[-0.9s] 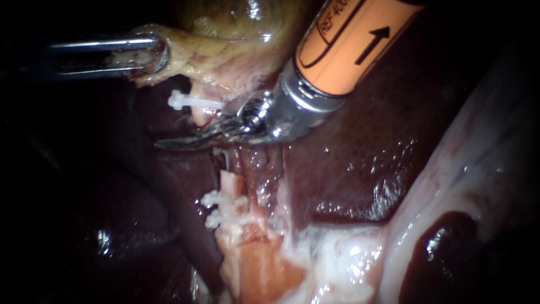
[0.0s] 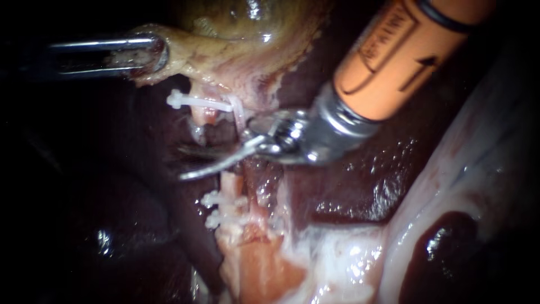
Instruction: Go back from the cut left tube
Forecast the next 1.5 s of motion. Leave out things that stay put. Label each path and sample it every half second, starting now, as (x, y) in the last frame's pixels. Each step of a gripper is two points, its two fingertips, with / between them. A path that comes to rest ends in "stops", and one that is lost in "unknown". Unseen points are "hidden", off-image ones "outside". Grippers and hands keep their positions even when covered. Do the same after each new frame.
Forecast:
right gripper: (171, 150)/(179, 177) (283, 155)/(285, 206) (355, 149)/(364, 201) (365, 148)/(375, 199)

